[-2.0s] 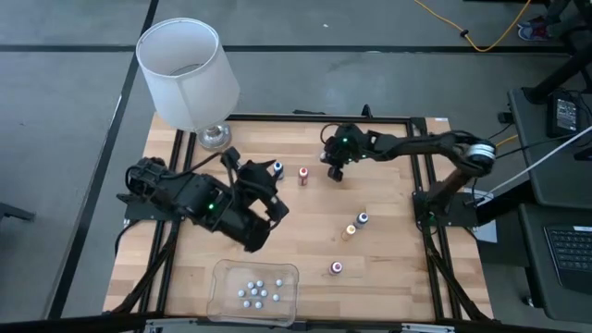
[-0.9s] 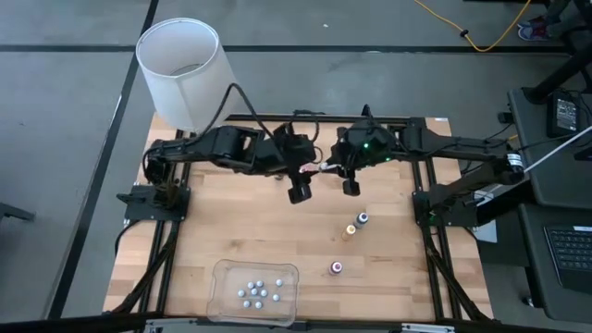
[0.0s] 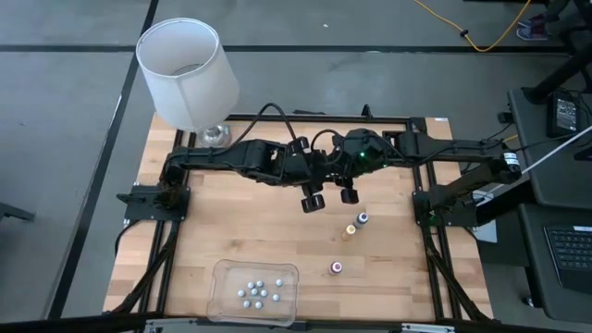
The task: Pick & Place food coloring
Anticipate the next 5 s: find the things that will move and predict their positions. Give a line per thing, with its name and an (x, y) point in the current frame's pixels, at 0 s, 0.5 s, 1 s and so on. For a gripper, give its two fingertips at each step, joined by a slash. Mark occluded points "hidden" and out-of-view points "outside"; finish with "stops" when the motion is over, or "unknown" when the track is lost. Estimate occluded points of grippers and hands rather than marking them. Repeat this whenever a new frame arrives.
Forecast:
robot's left gripper: (323, 173)/(326, 182) (320, 175)/(321, 181) (323, 172)/(325, 181) (320, 173)/(322, 181) (321, 174)/(323, 182) (321, 173)/(323, 181) (321, 171)/(323, 179) (321, 173)/(322, 177) (320, 171)/(321, 175) (300, 182)/(302, 186) (284, 245)/(287, 248)
robot's right gripper: (320, 179)/(319, 174) (320, 179)/(319, 174) (319, 178)/(318, 173) (319, 179)/(318, 173) (319, 179)/(319, 174) (319, 178)/(319, 173) (319, 179)/(318, 174) (319, 180)/(318, 174) (320, 180)/(319, 170) (340, 179)/(338, 169) (344, 171)/(343, 161)

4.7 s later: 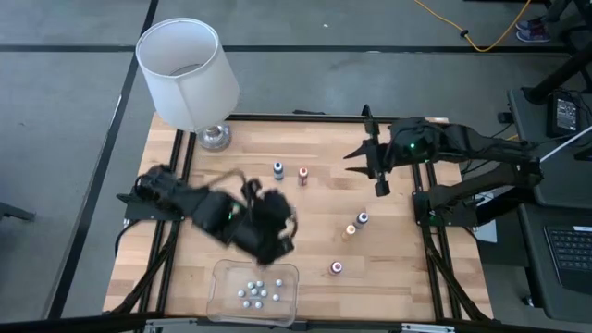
robot's left gripper: (288, 207)/(291, 212) (284, 270)/(287, 273) (281, 296)/(284, 300) (268, 282)/(272, 284) (268, 282)/(271, 284) (270, 276)/(273, 279) (270, 279)/(273, 282) (267, 281)/(271, 284) stops
robot's right gripper: (345, 169)/(344, 159) (342, 177)/(340, 167) (343, 188)/(341, 178) stops

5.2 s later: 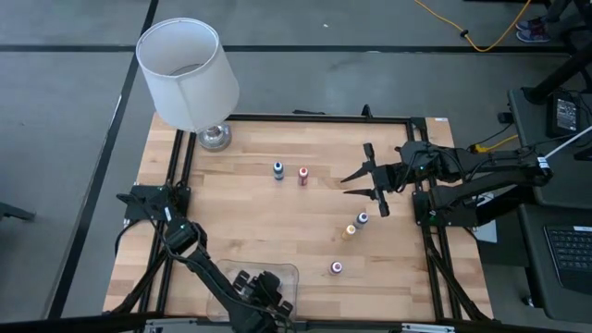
robot's left gripper: (267, 280)/(275, 285) (267, 278)/(274, 283) (263, 279)/(272, 285) (263, 264)/(271, 272) (268, 210)/(275, 217) (256, 191)/(262, 198) (227, 189)/(231, 197) stops
robot's right gripper: (343, 192)/(341, 182) (343, 193)/(341, 183) (343, 193)/(341, 183) (343, 192)/(341, 182) (333, 180)/(331, 171) (311, 172)/(310, 158) (301, 176)/(305, 164) (302, 177)/(305, 167) (300, 176)/(302, 170) (294, 178)/(294, 171) (303, 186)/(303, 179)

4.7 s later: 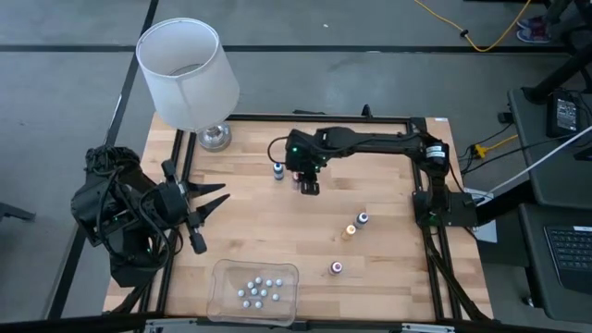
red food coloring bottle: (297, 180) (299, 183) (302, 186) (302, 188) (302, 189) (303, 190) (303, 191) (303, 191) (297, 203) (291, 214) hidden
robot's left gripper: (227, 186)/(230, 195) (226, 183)/(229, 191) (226, 183)/(229, 191) (226, 183)/(229, 191) (226, 183)/(229, 191) (225, 183)/(229, 191) (225, 182)/(229, 191) (225, 182)/(229, 191) (225, 182)/(229, 191) (226, 181)/(230, 189) (232, 170)/(236, 178)
robot's right gripper: (297, 180)/(297, 173) (303, 188)/(303, 180) (305, 190)/(303, 179) (304, 193)/(302, 182) (302, 191)/(300, 180) (304, 194)/(302, 183) (304, 195)/(302, 184) (303, 193)/(301, 186) (300, 199)/(297, 190) (299, 237)/(292, 227) (313, 269)/(304, 260)

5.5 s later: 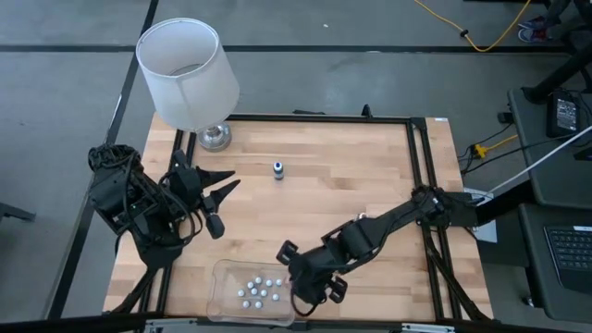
robot's left gripper: (236, 173)/(240, 180) (236, 173)/(240, 181) (237, 175)/(241, 182) (237, 175)/(241, 182) (237, 175)/(241, 182) (237, 175)/(240, 182) (237, 175)/(240, 182) (238, 179)/(242, 187) (245, 170)/(249, 177) (252, 147)/(256, 154) (270, 145)/(278, 155)
robot's right gripper: (301, 286)/(292, 278) (297, 291)/(287, 285) (294, 288)/(285, 282) (297, 293)/(287, 288) (294, 292)/(285, 287) (294, 292)/(283, 285) (293, 286)/(282, 279) (290, 261)/(281, 251) (311, 221)/(308, 208) (330, 193)/(330, 180) (346, 152)/(347, 139)

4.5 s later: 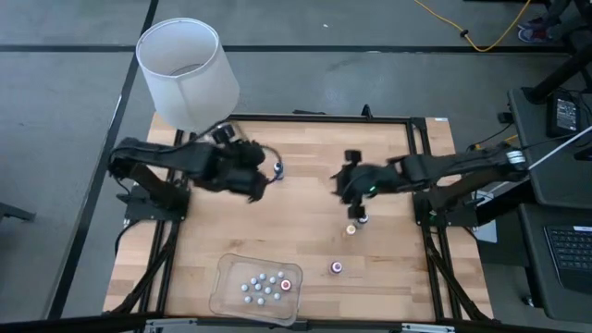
blue food coloring bottle: (278, 171) (278, 171) (278, 171) hidden hidden hidden (252, 229) hidden hidden hidden hidden
robot's left gripper: (252, 147)/(256, 154) (270, 145)/(278, 155) (276, 155)/(285, 166) (276, 162)/(285, 171) (280, 168)/(283, 173) (289, 165)/(292, 170) (253, 214)/(255, 222) (237, 260)/(239, 269) (236, 268)/(239, 276) (240, 263)/(244, 273) (242, 261)/(246, 274)
robot's right gripper: (330, 193)/(330, 180) (346, 152)/(347, 139) (344, 148)/(344, 135) (343, 148)/(344, 135) (342, 147)/(343, 134) (342, 147)/(343, 134) (340, 144)/(341, 131) (337, 141)/(338, 129) (335, 147)/(336, 135) stops

